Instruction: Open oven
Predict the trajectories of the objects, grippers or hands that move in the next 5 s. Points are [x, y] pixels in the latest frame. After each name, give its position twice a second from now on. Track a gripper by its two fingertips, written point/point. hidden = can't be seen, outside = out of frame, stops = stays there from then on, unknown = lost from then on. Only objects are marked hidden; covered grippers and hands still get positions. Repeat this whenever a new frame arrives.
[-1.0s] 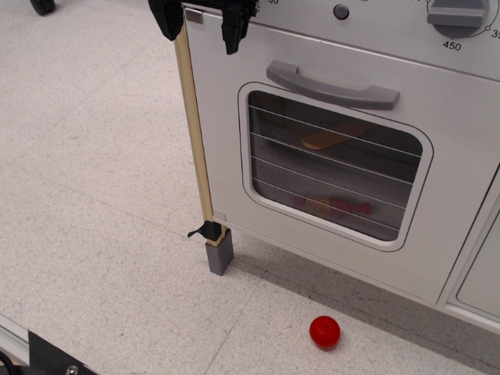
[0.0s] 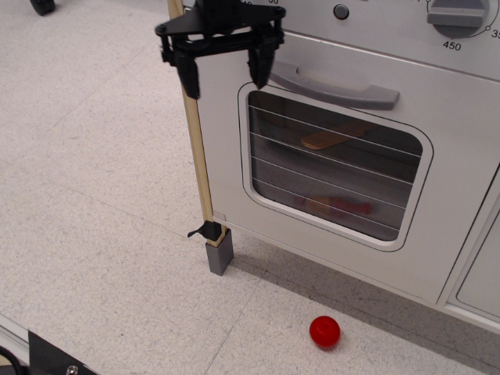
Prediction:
white oven door with window and gray handle: [342, 155] [342, 155] [342, 155] [342, 155] [341, 157] [336, 170] [326, 185] [315, 196] [329, 182] stops
black robot gripper: [194, 98]/[260, 88] [236, 108]/[291, 77] [284, 117]/[330, 77] [298, 124]/[335, 79] [301, 138]/[334, 89] [277, 151]/[319, 103] [243, 155]/[292, 112] [218, 147]/[275, 115] [212, 110]/[273, 79] [279, 101]/[338, 65] [366, 132]/[425, 96]

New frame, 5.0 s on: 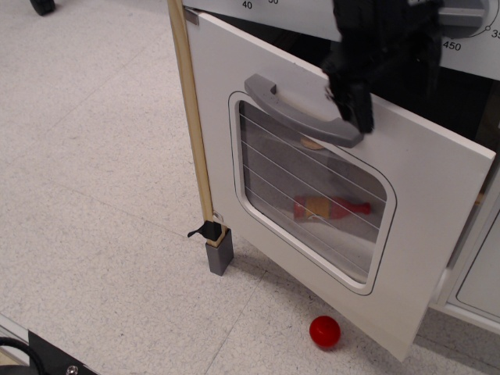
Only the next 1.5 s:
white oven door with window and gray handle: [329, 182] [326, 185] [310, 201] [276, 220]
black robot gripper: [366, 132]/[425, 96] [352, 169]/[419, 130] [302, 172]/[380, 141] [222, 161]/[302, 144]

